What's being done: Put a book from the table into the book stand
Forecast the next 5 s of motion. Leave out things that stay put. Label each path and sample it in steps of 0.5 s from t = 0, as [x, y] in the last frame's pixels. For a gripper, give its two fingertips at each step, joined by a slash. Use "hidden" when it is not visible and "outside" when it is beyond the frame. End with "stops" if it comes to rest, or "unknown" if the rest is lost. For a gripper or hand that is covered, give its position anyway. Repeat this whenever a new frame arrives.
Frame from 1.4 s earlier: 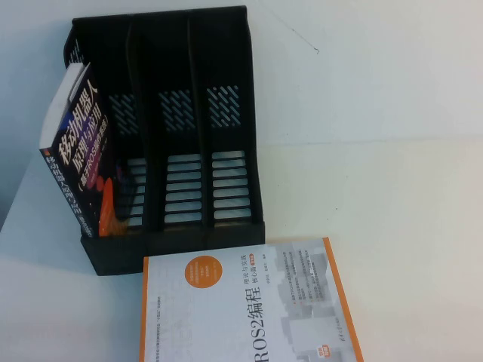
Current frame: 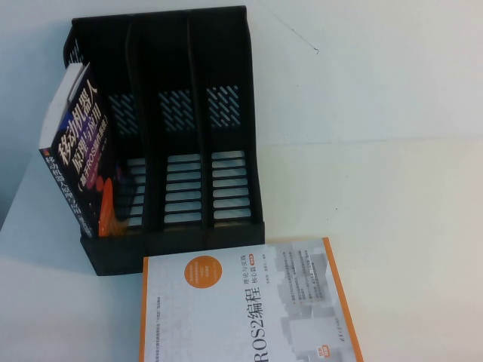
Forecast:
white and orange ROS2 book: [244, 316] [244, 316] [244, 316] [244, 316] [244, 316] [244, 316] [244, 316] [244, 316] [242, 316] [231, 316] [222, 317]
robot's left gripper: outside outside outside outside outside outside outside outside [75, 326]/[75, 326] [106, 342]/[106, 342] [106, 321]/[109, 319]
robot's right gripper: outside outside outside outside outside outside outside outside [423, 297]/[424, 297] [358, 313]/[358, 313] [311, 303]/[311, 303]

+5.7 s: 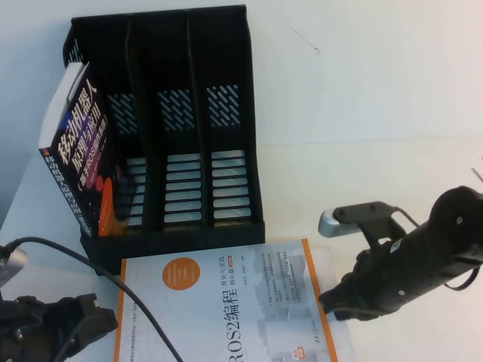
white and orange ROS2 book: [220, 318] [207, 318] [200, 320] [200, 320] [200, 320] [200, 320] [202, 319] [202, 316] [179, 269] [130, 162] [108, 114]
robot's left gripper: [111, 324]/[119, 319] [105, 321]/[122, 310] [61, 317]/[75, 303] [65, 311]/[81, 288] [97, 327]/[114, 302] [109, 330]/[122, 301] [128, 337]/[144, 311] [138, 327]/[142, 321] [125, 292]/[128, 288] [63, 160]/[68, 158] outside
robot's right gripper: [340, 309]/[341, 309] [319, 314]/[320, 314] [320, 280]/[321, 280] [382, 222]/[382, 222] [410, 242]/[411, 242] [411, 243]/[411, 242] [411, 238]/[411, 238] [411, 231]/[412, 231] stops

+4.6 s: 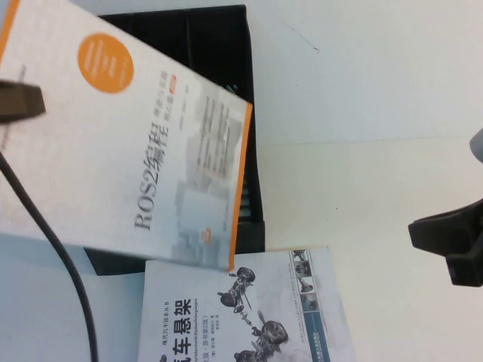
white and orange ROS2 book: [121, 141] [105, 107] [89, 74] [106, 94] [116, 103] [145, 116] [183, 127] stops
robot's left gripper: [36, 103]/[42, 99] outside outside [81, 22]/[90, 19] [93, 30]/[101, 26] [135, 38]/[153, 33] [131, 7]/[135, 6] outside outside outside outside
robot's right gripper: [411, 230]/[412, 230] [411, 230]/[412, 230] [411, 227]/[412, 226] [411, 227]/[412, 227] [411, 227]/[411, 227] [410, 227]/[411, 227] [425, 223]/[426, 223] outside outside stops

